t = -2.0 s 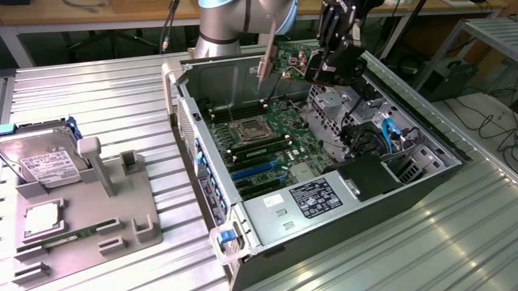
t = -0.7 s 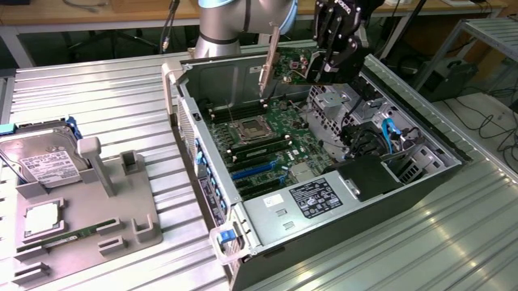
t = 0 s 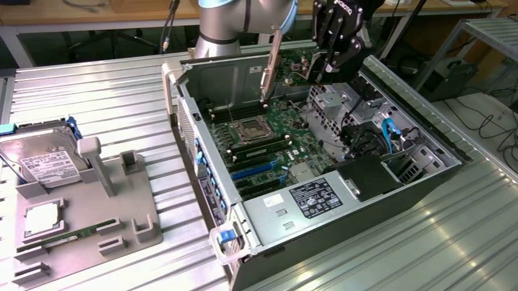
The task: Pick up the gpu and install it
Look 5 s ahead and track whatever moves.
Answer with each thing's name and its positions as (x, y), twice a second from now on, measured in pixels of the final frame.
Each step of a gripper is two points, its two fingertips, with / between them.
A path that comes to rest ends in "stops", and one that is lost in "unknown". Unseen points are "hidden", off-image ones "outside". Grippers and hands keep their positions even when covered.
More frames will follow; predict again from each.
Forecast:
green graphics card: (312, 65) (312, 65) (312, 66) (311, 67) (311, 67) (309, 69) (308, 70) (305, 72) (303, 73) (301, 75) (300, 77)
gripper: (318, 73)/(323, 80) (318, 74)/(323, 81) (317, 75)/(323, 82) (317, 76)/(323, 83) (317, 77)/(322, 84) (316, 78)/(321, 85) (313, 79)/(319, 86) (311, 80)/(317, 87) (307, 82)/(313, 89) stops

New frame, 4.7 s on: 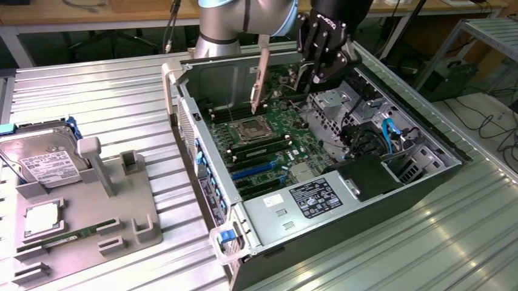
green graphics card: (300, 75) (299, 77) (298, 80) (297, 82) (296, 84) (295, 86) (294, 88) (292, 90) (290, 93) stops
gripper: (305, 83)/(310, 90) (304, 85)/(309, 92) (303, 86)/(308, 93) (302, 89)/(307, 96) (301, 91)/(307, 98) (300, 93)/(306, 100) (299, 95)/(304, 102) (297, 97)/(302, 104) (296, 99)/(301, 106) stops

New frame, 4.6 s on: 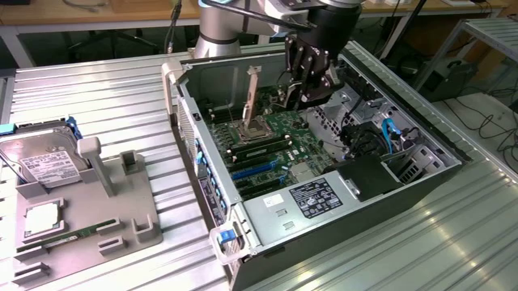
green graphics card: (290, 95) (289, 96) (288, 97) (287, 97) (287, 98) (287, 99) (286, 100) (286, 101) (285, 102) stops
gripper: (294, 100)/(300, 107) (294, 102)/(299, 109) (293, 103)/(298, 110) (293, 104)/(298, 111) (292, 104)/(297, 111) (292, 105)/(297, 112) (292, 106)/(297, 113) (292, 107)/(296, 114) (291, 108)/(296, 115) (290, 109)/(295, 116) (289, 113)/(294, 120)

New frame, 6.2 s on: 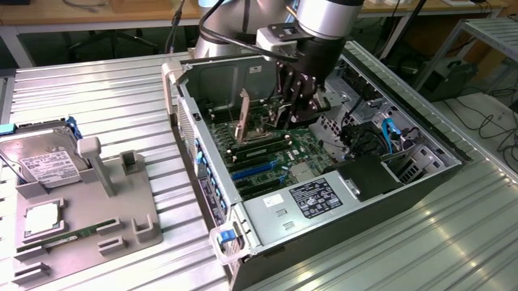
green graphics card: (279, 114) (278, 117) (275, 120) (270, 128) (262, 140) (252, 157) stops
gripper: (285, 121)/(290, 128) (284, 124)/(288, 131) (280, 127)/(284, 134) (278, 127)/(282, 134) (266, 144)/(271, 151) (259, 160)/(262, 167) stops

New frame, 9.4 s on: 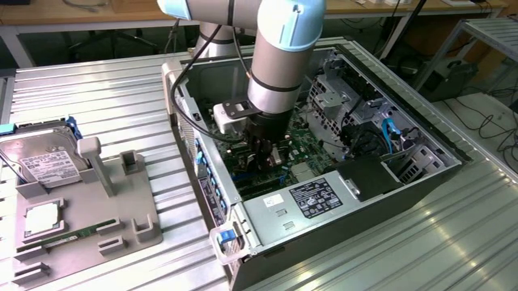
gripper: (254, 165)/(257, 172) (253, 166)/(257, 173) (253, 167)/(257, 174) (253, 167)/(257, 174) (252, 165)/(258, 176) (253, 159)/(260, 171) (255, 152)/(262, 164) (257, 145)/(264, 157) (258, 143)/(264, 154) (260, 147)/(262, 150) (261, 148)/(261, 148)

